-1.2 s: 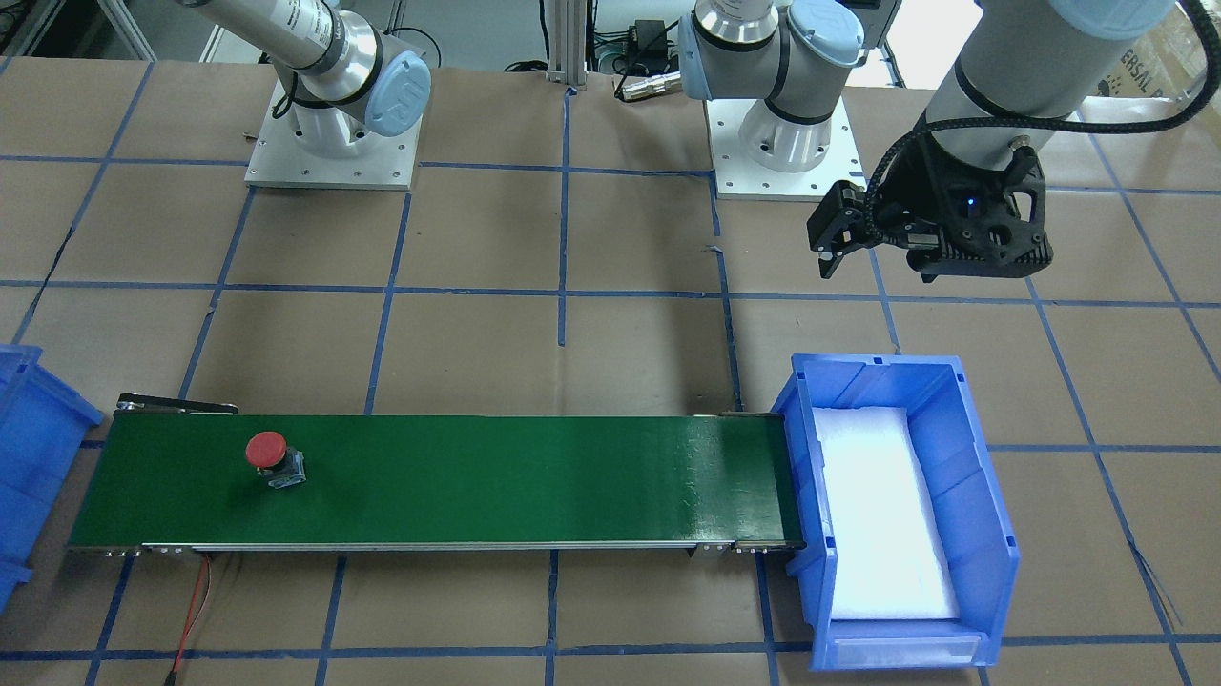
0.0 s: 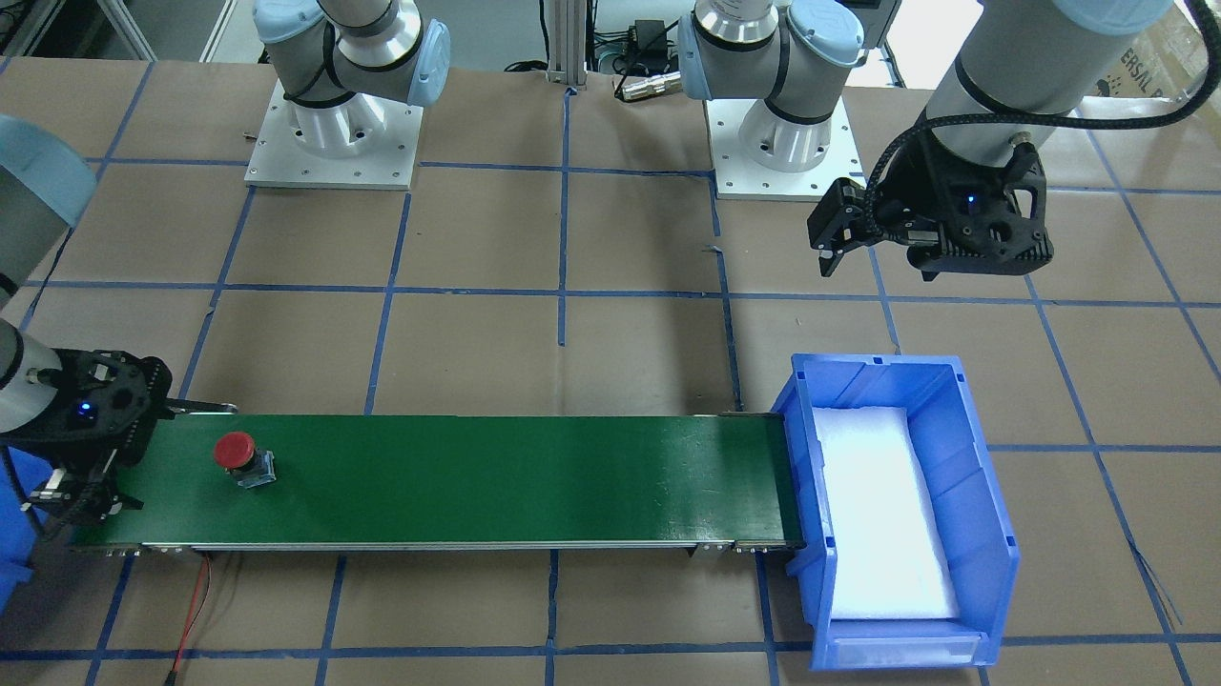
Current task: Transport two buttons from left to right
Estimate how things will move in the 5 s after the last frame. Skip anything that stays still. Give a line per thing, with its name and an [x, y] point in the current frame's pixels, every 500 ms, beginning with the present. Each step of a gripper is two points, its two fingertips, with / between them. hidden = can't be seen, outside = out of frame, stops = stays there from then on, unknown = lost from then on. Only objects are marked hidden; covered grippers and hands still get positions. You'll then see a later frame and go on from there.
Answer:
red push button: [244, 459] [232, 460] [220, 461] [212, 460] hidden hidden hidden hidden hidden hidden hidden
robot's right gripper: [163, 420]/[130, 502] [218, 413]/[195, 492] [223, 420]/[201, 495] [214, 444]/[203, 478] [144, 447]/[130, 478] outside outside outside outside outside [14, 333]/outside

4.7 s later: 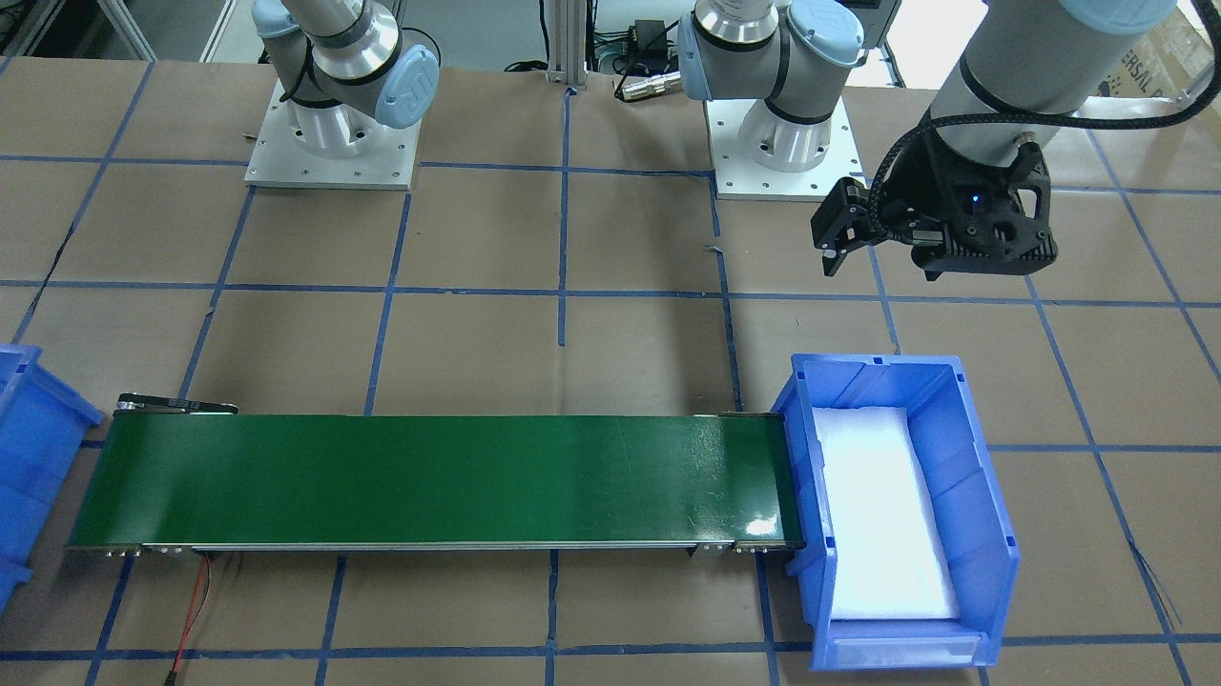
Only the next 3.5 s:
robot's right gripper: outside [61, 304]/outside [198, 260]/[88, 297] [292, 265]/[185, 277] [297, 267]/[191, 276] [299, 268]/[195, 271] stops

